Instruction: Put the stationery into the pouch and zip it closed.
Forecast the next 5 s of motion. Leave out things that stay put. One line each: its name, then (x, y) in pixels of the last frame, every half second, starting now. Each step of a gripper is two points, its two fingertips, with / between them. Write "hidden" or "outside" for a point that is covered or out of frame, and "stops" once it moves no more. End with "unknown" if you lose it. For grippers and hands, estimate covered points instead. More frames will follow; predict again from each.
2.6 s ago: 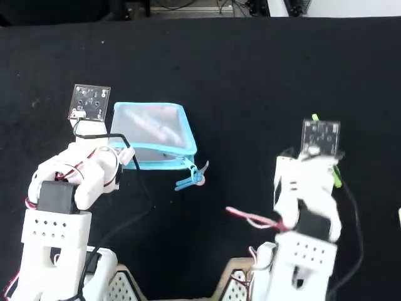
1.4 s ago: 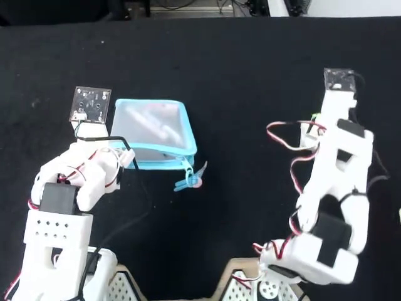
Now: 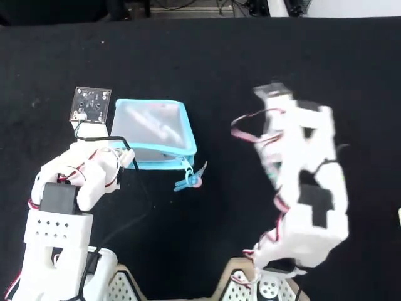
green and white glue stick: (271, 172) (246, 183) (246, 185) (247, 186) (252, 181) hidden hidden (159, 159) (158, 154) (163, 149) (166, 149)
right gripper: (260, 162)/(276, 158) (233, 169)/(248, 164) (232, 171)/(247, 166) (234, 173)/(249, 168) (236, 167)/(251, 162) (190, 153)/(205, 143) (160, 158)/(173, 142) (143, 158)/(155, 141) (144, 153)/(157, 137) (150, 148)/(163, 134) (152, 147)/(166, 134)

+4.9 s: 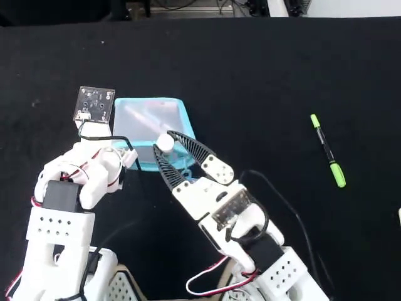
translucent blue-trimmed zipper pouch: (152, 134) (151, 136) (148, 137) (148, 140) stops
green and white glue stick: (167, 146) (163, 152) (165, 142) (159, 142) (148, 157) (145, 161) (145, 161) (145, 161) hidden hidden hidden
right gripper: (154, 144)/(168, 131) (149, 150)/(162, 136) (150, 140)/(164, 125) (143, 142)/(156, 126) (135, 161)/(146, 146) (135, 168)/(145, 152) (136, 171)/(147, 154) (137, 171)/(148, 154) (155, 167)/(167, 146) (230, 137)/(250, 125) (286, 133)/(313, 128)

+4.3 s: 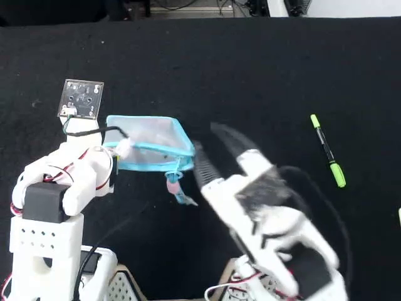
right gripper: (196, 142)/(211, 125) (280, 131)/(307, 125) (296, 135)/(322, 132) (311, 139)/(336, 139) (314, 132)/(336, 132) (315, 133)/(333, 130) (313, 133)/(329, 129) (312, 133)/(324, 129) (310, 133)/(319, 130) (282, 144)/(291, 141) (251, 155)/(260, 152)

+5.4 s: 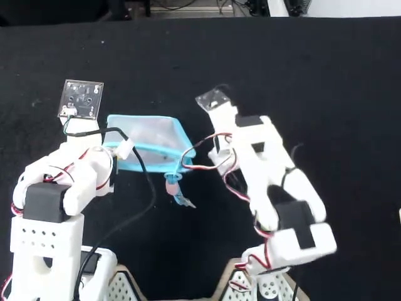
green and black highlighter: (244, 191) (243, 192) (242, 185) (243, 162) (234, 158) (214, 172) (181, 160) (162, 158) (149, 157) (144, 157) (141, 159)
right gripper: (224, 163)/(232, 159) (225, 168)/(234, 164) (224, 162)/(233, 158) (229, 146)/(240, 140) (221, 150)/(233, 141) (202, 171)/(213, 161) (170, 160)/(180, 149) (153, 157)/(162, 147) (145, 161)/(153, 152) (145, 166)/(152, 156) (144, 169)/(151, 160)

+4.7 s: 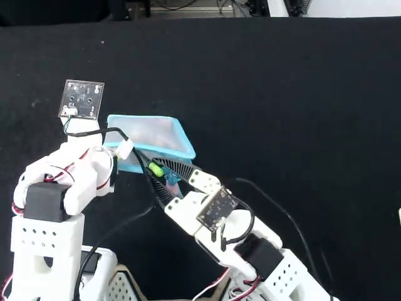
translucent blue-trimmed zipper pouch: (148, 144) (147, 145) (148, 144) (148, 144) (148, 143) (148, 143) (147, 141) (150, 134) (151, 128) (146, 127) (144, 127)
green and black highlighter: (143, 157) (139, 159) (137, 156) (132, 152) (134, 150) (137, 149) hidden hidden hidden hidden hidden
left gripper: (104, 150)/(109, 151) (104, 150)/(109, 151) (104, 150)/(109, 151) (104, 150)/(109, 151) (104, 150)/(109, 151) (104, 150)/(109, 151) (105, 147)/(110, 149) (109, 145)/(114, 146) (112, 142)/(117, 144) (104, 139)/(109, 141) (101, 138)/(106, 140)
right gripper: (145, 167)/(152, 157) (143, 171)/(150, 162) (140, 168)/(147, 160) (132, 161)/(139, 152) (149, 167)/(160, 153) (165, 174)/(181, 155) (169, 181)/(184, 163) (175, 176)/(193, 160) (190, 170)/(208, 158) (185, 173)/(216, 152) (180, 168)/(215, 148)

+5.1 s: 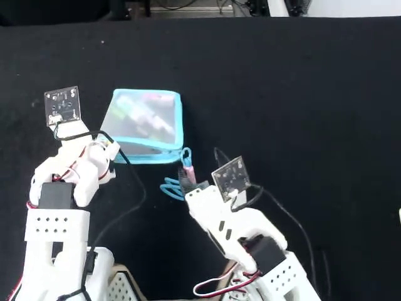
translucent blue-trimmed zipper pouch: (143, 127) (143, 127) (136, 133) (136, 134) (136, 134) (136, 135) (136, 135) (136, 135) (132, 141) (136, 137) (138, 134)
left gripper: (100, 138)/(105, 140) (100, 138)/(105, 140) (94, 143)/(99, 147) (93, 144)/(98, 147) (93, 144)/(98, 148) (93, 145)/(98, 148) (93, 145)/(98, 149) (93, 145)/(98, 149) (88, 144)/(93, 148) (91, 144)/(96, 148) (95, 144)/(100, 148)
right gripper: (180, 167)/(215, 147) (179, 166)/(213, 145) (178, 166)/(208, 147) (184, 168)/(193, 161) (175, 178)/(190, 163) (164, 190)/(188, 164) (165, 182)/(192, 156) (159, 187)/(185, 161) (160, 184)/(171, 169) (166, 177)/(175, 165) (174, 170)/(181, 159)

